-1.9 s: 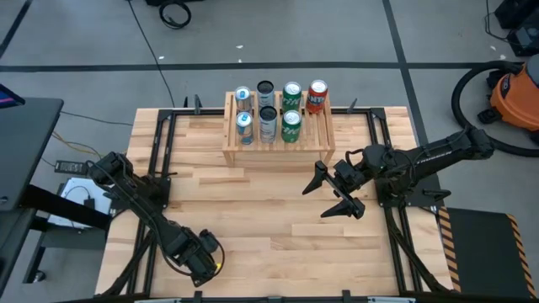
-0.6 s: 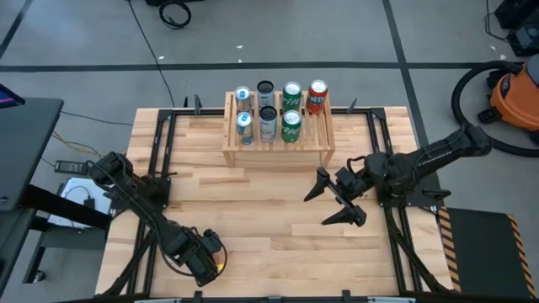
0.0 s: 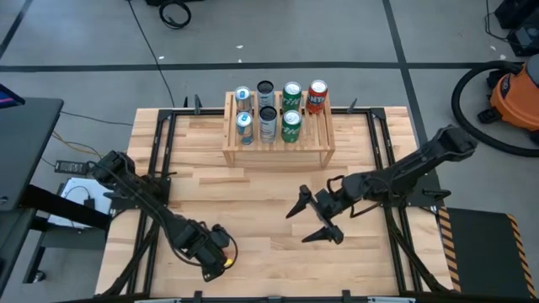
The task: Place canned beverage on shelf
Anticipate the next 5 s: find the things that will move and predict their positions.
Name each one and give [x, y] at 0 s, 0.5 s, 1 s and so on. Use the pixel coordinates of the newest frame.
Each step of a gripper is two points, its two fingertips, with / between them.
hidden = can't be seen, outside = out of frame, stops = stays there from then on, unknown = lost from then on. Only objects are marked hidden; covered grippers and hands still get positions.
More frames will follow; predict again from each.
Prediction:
red soda can: [218, 254] [225, 249] [234, 241] [243, 235] [251, 231] [263, 227] stops
robot's left gripper: [209, 248]/[215, 265] [219, 241]/[224, 258] [227, 234]/[234, 251] [234, 228]/[243, 243] [245, 225]/[254, 239] [254, 222]/[262, 237] [256, 222]/[264, 236] [257, 220]/[265, 235] [257, 223]/[264, 240] [256, 226]/[262, 243] [255, 225]/[259, 243]
robot's right gripper: [301, 240]/[286, 217] [296, 248]/[279, 225] [273, 242]/[267, 219] [255, 239]/[255, 214] [257, 241]/[256, 217] [260, 243]/[257, 219] [260, 240]/[258, 221] [259, 239]/[258, 221] [259, 240]/[258, 222] [259, 245]/[258, 227] [260, 241]/[259, 221]

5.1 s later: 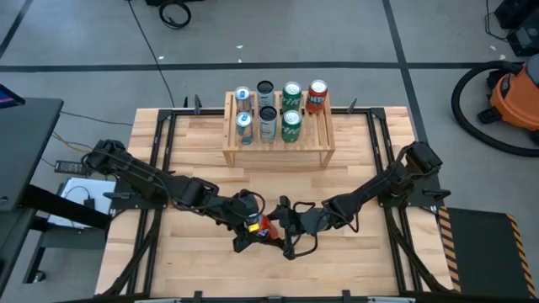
red soda can: [263, 228] [273, 211] [293, 176] [321, 151] [348, 126] [364, 118] [351, 132] [333, 136] [327, 132] [322, 128] [319, 125]
robot's left gripper: [255, 225]/[259, 243] [249, 226]/[251, 245] [242, 219]/[242, 239] [231, 199]/[228, 220] [223, 184]/[219, 205] stops
robot's right gripper: [260, 240]/[260, 221] [266, 229]/[268, 208] [287, 190]/[291, 169] [317, 150]/[322, 129] [330, 131]/[336, 109] [360, 130]/[364, 110] [339, 148]/[343, 129] [320, 144]/[326, 128] [314, 133]/[320, 120] stops

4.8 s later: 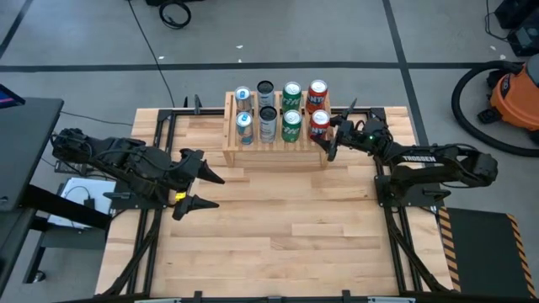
robot's left gripper: [224, 183]/[219, 205] [224, 182]/[219, 204] [220, 178]/[215, 201] [194, 161]/[186, 184] [195, 164]/[189, 186] [212, 181]/[208, 201] [214, 185]/[210, 204] [213, 193]/[207, 212] stops
robot's right gripper: [310, 136]/[316, 120] [310, 137]/[317, 118] [320, 131]/[327, 112] [364, 134]/[359, 113] [377, 167]/[363, 143] [361, 182]/[347, 160] [358, 193]/[345, 170] [363, 204]/[346, 184] [346, 190]/[337, 168] [335, 176]/[333, 155] [332, 155]/[340, 139]

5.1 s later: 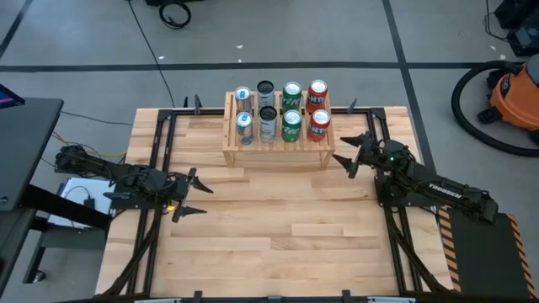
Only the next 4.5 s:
robot's left gripper: [213, 193]/[207, 212] [213, 193]/[207, 212] [209, 189]/[202, 208] [207, 187]/[200, 207] [211, 185]/[204, 204] [211, 169]/[210, 187] stops
robot's right gripper: [332, 154]/[340, 139] [332, 155]/[339, 139] [334, 158]/[340, 140] [335, 163]/[338, 144] [337, 182]/[334, 161] [341, 194]/[334, 173] stops

